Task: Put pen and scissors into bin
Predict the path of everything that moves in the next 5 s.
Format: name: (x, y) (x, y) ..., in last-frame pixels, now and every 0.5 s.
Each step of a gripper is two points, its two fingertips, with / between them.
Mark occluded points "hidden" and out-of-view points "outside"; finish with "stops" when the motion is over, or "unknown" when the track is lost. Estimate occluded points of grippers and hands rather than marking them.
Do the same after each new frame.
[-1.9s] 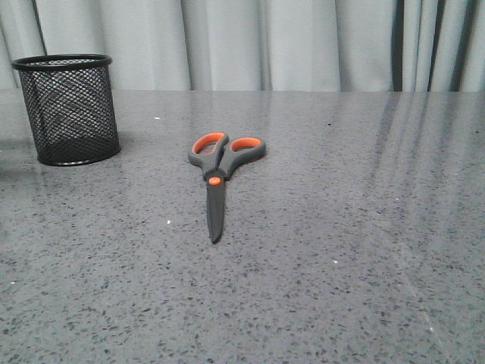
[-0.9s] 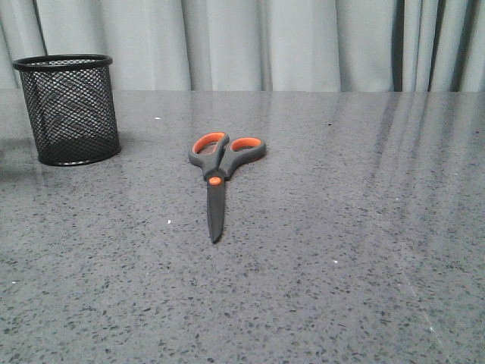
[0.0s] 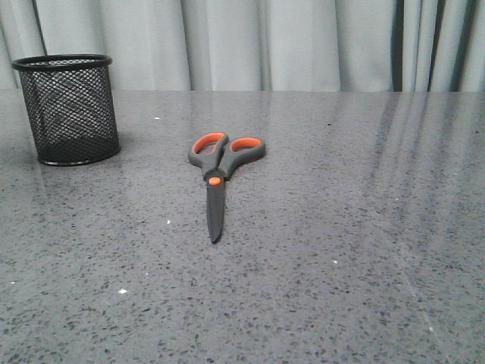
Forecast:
pink pen: hidden (12, 1) (69, 24) (80, 41) (84, 59) (83, 80) (82, 96) stops
robot's left gripper: outside outside (94, 28)/(102, 27) (105, 48)/(113, 48) (114, 60)/(125, 60) (96, 28)/(115, 28) outside outside stops
robot's right gripper: outside outside outside outside outside outside outside (418, 92)/(459, 103) (262, 57)/(300, 73) (213, 124)/(250, 124) (196, 155)/(243, 153)

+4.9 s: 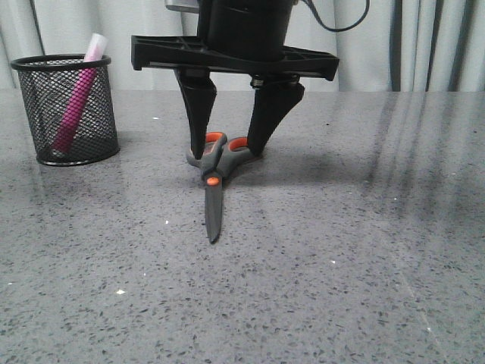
gray and orange scissors: (220, 174) (224, 172) (228, 170) (212, 113) (190, 41) (134, 13) (87, 1) (78, 1) (79, 18) (83, 40) (85, 54)
robot's right gripper: (198, 153)/(245, 151) (196, 174)/(242, 169) (209, 173)/(236, 169) (203, 163)/(224, 160) (172, 28)/(194, 31) outside outside outside outside (60, 1)/(82, 4) (64, 22)/(86, 24)

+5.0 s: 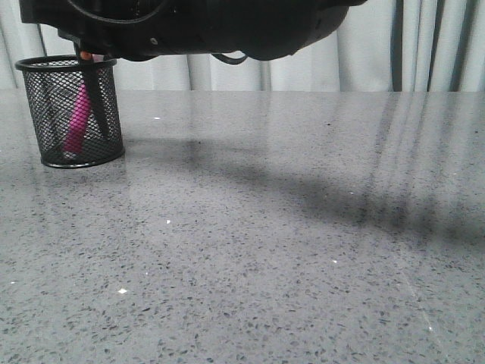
pink pen: (83, 99) (85, 100) (80, 99) (65, 96) stops
gray and orange scissors: (85, 54) (85, 62) (74, 68) (48, 73) stops
robot's right gripper: (64, 22)/(86, 24) (58, 27)/(80, 27) (47, 25)/(88, 26) outside outside outside stops

